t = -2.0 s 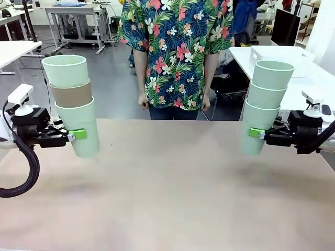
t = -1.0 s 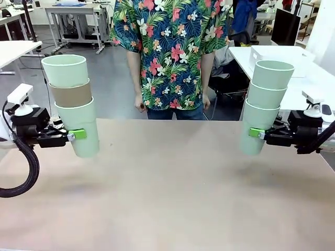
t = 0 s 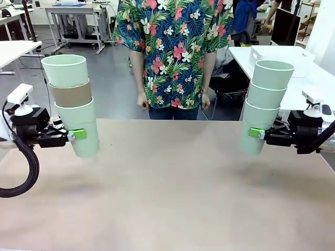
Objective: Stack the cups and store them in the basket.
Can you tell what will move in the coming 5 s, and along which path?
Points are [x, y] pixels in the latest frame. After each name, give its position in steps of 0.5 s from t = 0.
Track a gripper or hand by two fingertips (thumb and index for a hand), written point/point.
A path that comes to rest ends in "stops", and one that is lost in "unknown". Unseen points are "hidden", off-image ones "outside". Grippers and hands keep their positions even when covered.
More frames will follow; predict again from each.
white plastic basket: [281, 60] [281, 60] [281, 60] [281, 60] [281, 60] [281, 60] [281, 60] [281, 60] [278, 53] [275, 51] [273, 51]
hand on the left: [148, 109]/[144, 111] [161, 111]/[157, 115] [185, 108]/[182, 111] [213, 98]/[209, 101] [228, 96]/[225, 100] [266, 75]/[265, 79] [303, 55]/[306, 57] [310, 54]/[315, 56] [304, 50]/[308, 51] [295, 48]/[296, 50] [285, 47]/[283, 50]
hand on the right: [202, 107]/[205, 109] outside outside outside outside outside [256, 49]/[256, 56] [256, 45]/[255, 53] outside outside outside

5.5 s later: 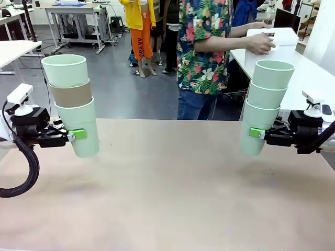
white plastic basket: [270, 52] [241, 64] [213, 77] [190, 98] [171, 127] [172, 137] [174, 136] [174, 133] [174, 131] [174, 135] [173, 134]
hand on the left: [275, 45]/[270, 50] [225, 53]/[221, 60] [175, 61]/[173, 69] [143, 78]/[138, 86] [121, 102]/[113, 108] [120, 111]/[110, 117] [120, 112]/[111, 119] [119, 109]/[110, 116] [119, 107]/[110, 114] [120, 110]/[111, 117] [125, 96]/[116, 104]
hand on the right: [265, 28]/[272, 27] [255, 42]/[262, 43] [245, 56]/[251, 59] [235, 76]/[241, 82] [224, 102]/[231, 110] [223, 109]/[234, 119] [228, 110]/[236, 120] [228, 108]/[235, 116] [227, 106]/[235, 114] [227, 110]/[234, 118] [227, 124]/[233, 133]

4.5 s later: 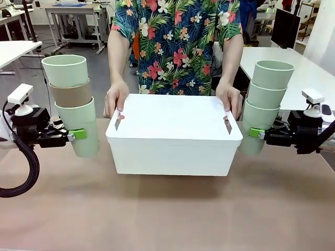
stack of green cups: [264, 105] [264, 105] [264, 104] [257, 91] [246, 70] [215, 83] [192, 101] [185, 115] [181, 128] [178, 139] [180, 142]
hand on the left: [120, 110]/[111, 117] [125, 96]/[116, 104] [126, 93]/[116, 102] [127, 92]/[118, 102] [129, 92]/[120, 103] [130, 93]/[120, 103] [130, 94]/[121, 105] [131, 94]/[123, 104] [133, 93]/[125, 104] [135, 93]/[127, 103] [136, 94]/[128, 105]
hand on the right: [227, 110]/[234, 118] [227, 124]/[233, 133] [227, 125]/[234, 134] [228, 127]/[235, 135] [229, 128]/[236, 136] [229, 129]/[237, 137] [230, 130]/[237, 138] outside outside outside outside
robot's right gripper: [245, 121]/[247, 131] [245, 121]/[247, 131] [245, 121]/[247, 131] [249, 108]/[250, 117] [241, 89]/[238, 97] [216, 104]/[209, 115] [200, 115]/[192, 128] [192, 132]/[185, 145] [189, 143]/[184, 158] [186, 148]/[182, 163] [187, 147]/[183, 164]

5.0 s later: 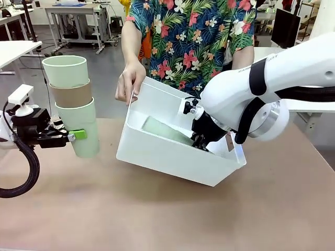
stack of green and brown cups: [74, 103] [74, 103] [74, 103] [74, 103] [74, 103] [74, 103] [74, 103] [74, 103] [74, 103] [74, 103] [74, 96]
stack of green cups: [180, 142] [183, 150] [184, 151] [184, 152] [187, 150] [187, 149] [184, 148] [180, 149] [169, 153] [166, 154] [165, 155]
white plastic basket: [179, 133] [179, 135] [180, 135] [180, 135] [183, 133] [183, 132] [181, 132] [184, 131] stops
hand on the left: [136, 94]/[128, 105] [134, 102]/[126, 112] [131, 103]/[124, 114] [129, 104]/[121, 115] [126, 105]/[119, 116] [124, 104]/[118, 116] [121, 106]/[116, 117] [122, 113]/[117, 123] [124, 121]/[120, 131] [124, 124]/[120, 133] [122, 125]/[118, 134]
hand on the right: outside outside outside outside [240, 112]/[246, 123] [241, 110]/[248, 121] [239, 109]/[245, 119] [239, 98]/[246, 110] [238, 88]/[246, 100] [236, 85]/[244, 97] [234, 87]/[242, 99]
robot's right gripper: [187, 147]/[183, 164] [189, 140]/[184, 158] [209, 109]/[204, 124] [258, 90]/[259, 103] [296, 97]/[303, 111] [297, 102]/[304, 116] stops

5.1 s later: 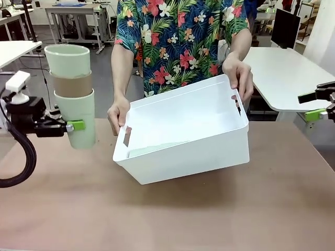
stack of green and brown cups: [74, 94] [93, 69] [131, 65] [159, 80] [176, 97] [183, 112] [184, 120] [184, 127] [180, 133] [177, 136] [176, 136]
hand on the right: [234, 87]/[241, 100] [235, 88]/[242, 101] [235, 90]/[242, 102] [235, 91]/[241, 104] [235, 92]/[242, 104] [237, 92]/[244, 104] [237, 92]/[244, 104] [237, 93]/[244, 105] [236, 94]/[243, 107] [235, 95]/[242, 107] [233, 94]/[240, 106]
robot's left gripper: [85, 125]/[91, 111] [99, 101]/[102, 88] [128, 97]/[128, 84] [153, 109]/[152, 96] [170, 123]/[166, 109] [176, 135]/[171, 121] [178, 141]/[173, 127] [179, 146]/[174, 130] [180, 143]/[175, 126] [170, 124]/[167, 109] [119, 97]/[123, 84]

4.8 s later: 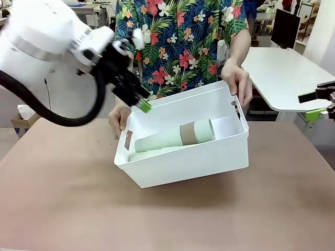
stack of green and brown cups: [176, 136] [175, 135] [170, 128] [171, 120] [174, 116] [174, 110] [176, 100] [182, 91] [204, 81] [236, 67] [253, 58]
stack of green cups: [165, 159] [164, 157] [161, 146] [162, 138] [165, 133] [165, 126] [169, 114] [176, 104] [205, 93] [241, 77] [262, 65]
white plastic basket: [185, 136] [184, 134] [182, 128] [184, 121] [187, 117] [186, 110] [187, 100] [191, 90] [212, 79] [241, 66] [258, 55]
hand on the left: [123, 129]/[118, 139] [122, 127]/[118, 136] [120, 105]/[116, 117] [122, 94]/[117, 105] [125, 90]/[119, 102] [128, 83]/[122, 94] [137, 77]/[132, 86] [143, 71]/[140, 80] [169, 64]/[170, 74] [213, 58]/[218, 65] [245, 52]/[250, 57]
hand on the right: [233, 94]/[241, 106] [232, 93]/[240, 105] [238, 98]/[247, 109] [242, 93]/[250, 102] [244, 88]/[252, 98] [241, 84]/[248, 94] [234, 77]/[240, 85] [230, 66]/[236, 73] [241, 53]/[249, 57] [256, 39]/[263, 41] [263, 30]/[270, 30]
robot's left gripper: [147, 109]/[147, 95] [73, 84]/[81, 71] [36, 90]/[47, 75] stops

